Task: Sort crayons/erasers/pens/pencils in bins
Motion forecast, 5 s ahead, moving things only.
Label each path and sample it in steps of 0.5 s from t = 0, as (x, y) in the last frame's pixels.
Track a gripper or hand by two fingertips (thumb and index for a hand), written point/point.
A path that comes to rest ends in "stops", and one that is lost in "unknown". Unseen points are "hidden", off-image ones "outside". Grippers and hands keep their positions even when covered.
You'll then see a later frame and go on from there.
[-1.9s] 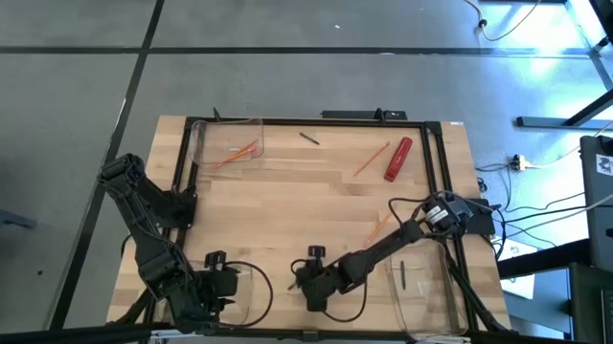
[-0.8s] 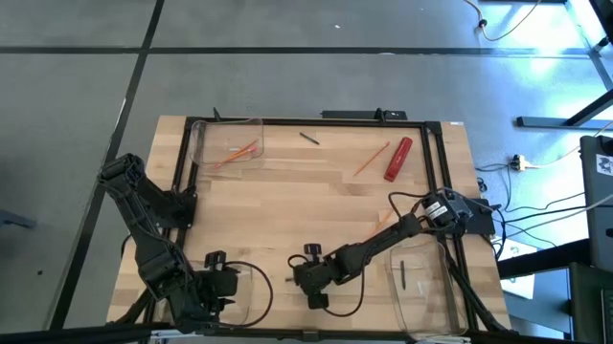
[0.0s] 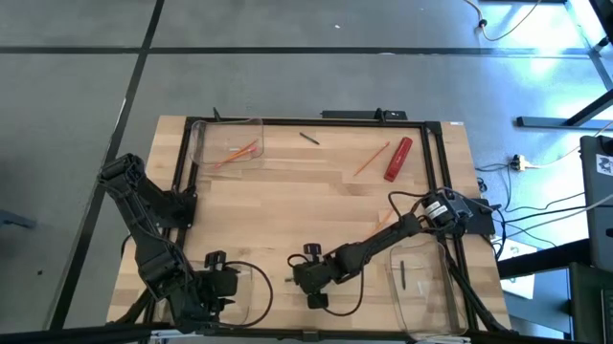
robot's left gripper: (234, 293)/(234, 301) (234, 293)/(234, 301) (234, 293)/(234, 301) (243, 289)/(242, 297) (263, 277)/(261, 285) (280, 261)/(279, 269) (290, 257)/(289, 265) (295, 253)/(293, 260) (296, 255)/(295, 263) (297, 252)/(296, 260) (304, 228)/(306, 236)
robot's right gripper: (305, 281)/(305, 280) (305, 283)/(304, 280) (306, 279)/(306, 277) (323, 269)/(323, 267) (365, 265)/(366, 262) (407, 270)/(407, 267) (428, 283)/(430, 281) (424, 286)/(426, 284) (426, 291)/(428, 288) (425, 287)/(431, 281) (400, 264)/(402, 255)

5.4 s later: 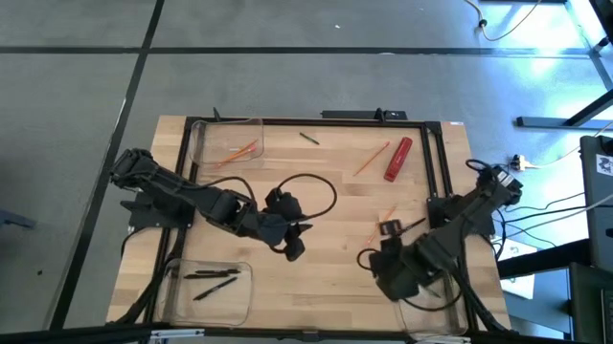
robot's left gripper: (308, 220)/(311, 226) (323, 222)/(324, 229) (340, 215)/(342, 222) (367, 251)/(368, 257) (368, 246)/(369, 252) (367, 242)/(369, 248) (367, 241)/(369, 247) (367, 241)/(369, 246) (367, 241)/(369, 246) (366, 243)/(367, 249) (364, 243)/(364, 245)
robot's right gripper: (385, 261)/(383, 252) (380, 254)/(378, 246) (397, 233)/(395, 224) stops

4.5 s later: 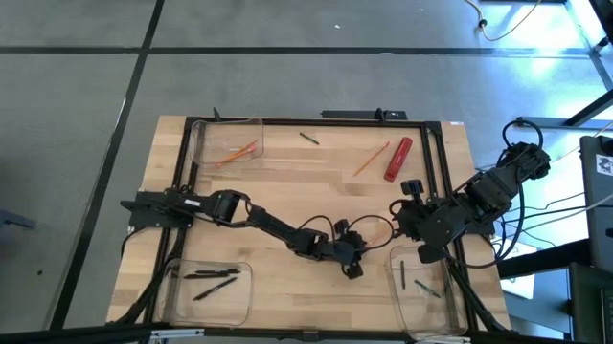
orange pencil: (374, 232) (380, 238) (374, 233) (363, 223) (343, 204) (312, 181) (281, 158) (265, 141) (230, 136) (223, 134) hidden
robot's left gripper: (366, 243)/(367, 249) (364, 243)/(364, 245) (362, 243)/(362, 243) (351, 229)/(351, 229) (329, 215)/(329, 215) (292, 197)/(292, 197) (259, 179)/(259, 179) (246, 161)/(246, 161) (213, 163)/(213, 163) (213, 162)/(213, 162) (222, 160)/(222, 160)
robot's right gripper: (396, 230)/(394, 221) (396, 230)/(394, 221) (396, 230)/(394, 221) (396, 230)/(394, 221) (396, 230)/(394, 221) (396, 230)/(393, 221) (395, 229)/(392, 220) (394, 228)/(392, 219) (392, 224)/(390, 216) (374, 200)/(374, 191) (371, 190)/(372, 181)

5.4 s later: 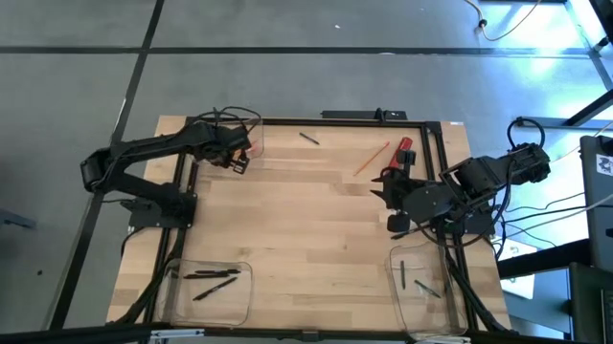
robot's left gripper: (223, 159)/(224, 160) (222, 158)/(227, 161) (230, 166)/(235, 169) (223, 170)/(228, 173) (219, 163)/(224, 165) (210, 160)/(215, 162) (219, 162)/(225, 165) stops

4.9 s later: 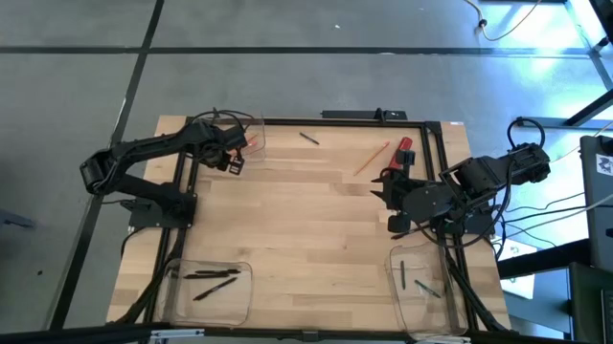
robot's left gripper: (215, 163)/(220, 165) (215, 164)/(221, 166) (215, 160)/(220, 162) (217, 163)/(222, 165) (217, 163)/(222, 165) (210, 160)/(215, 162) (202, 149)/(207, 151) (223, 171)/(228, 174) (241, 212)/(245, 217) stops
robot's right gripper: (371, 191)/(372, 182) (371, 191)/(372, 182) (371, 191)/(372, 182) (371, 191)/(371, 182) (371, 191)/(371, 182) (371, 191)/(371, 182) (369, 184)/(370, 175) (370, 188)/(371, 179) (366, 193)/(368, 185) (327, 167)/(329, 160) (313, 155)/(314, 149)

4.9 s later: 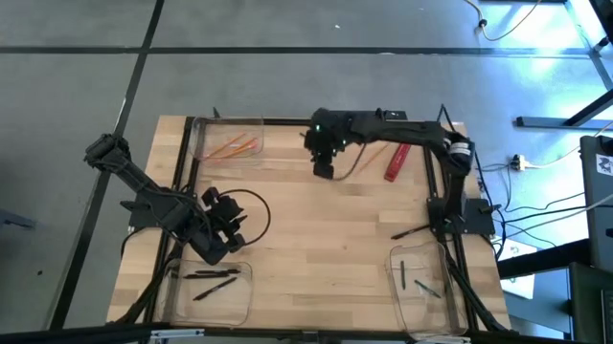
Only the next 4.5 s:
human hand: outside outside outside outside outside (330, 334)/(345, 321) (330, 334)/(345, 320) (331, 331)/(344, 316) (333, 326)/(344, 309) (337, 324)/(347, 306)
robot's left gripper: (244, 211)/(247, 216) (245, 207)/(248, 212) (246, 195)/(250, 200) (247, 183)/(250, 188) stops
robot's right gripper: (312, 160)/(313, 154) (310, 145)/(311, 139) (315, 144)/(316, 138) (315, 144)/(316, 139) (318, 145)/(319, 140) (312, 131)/(314, 127) (312, 141)/(314, 136) (315, 144)/(317, 139) (316, 144)/(316, 139) (320, 144)/(320, 139)

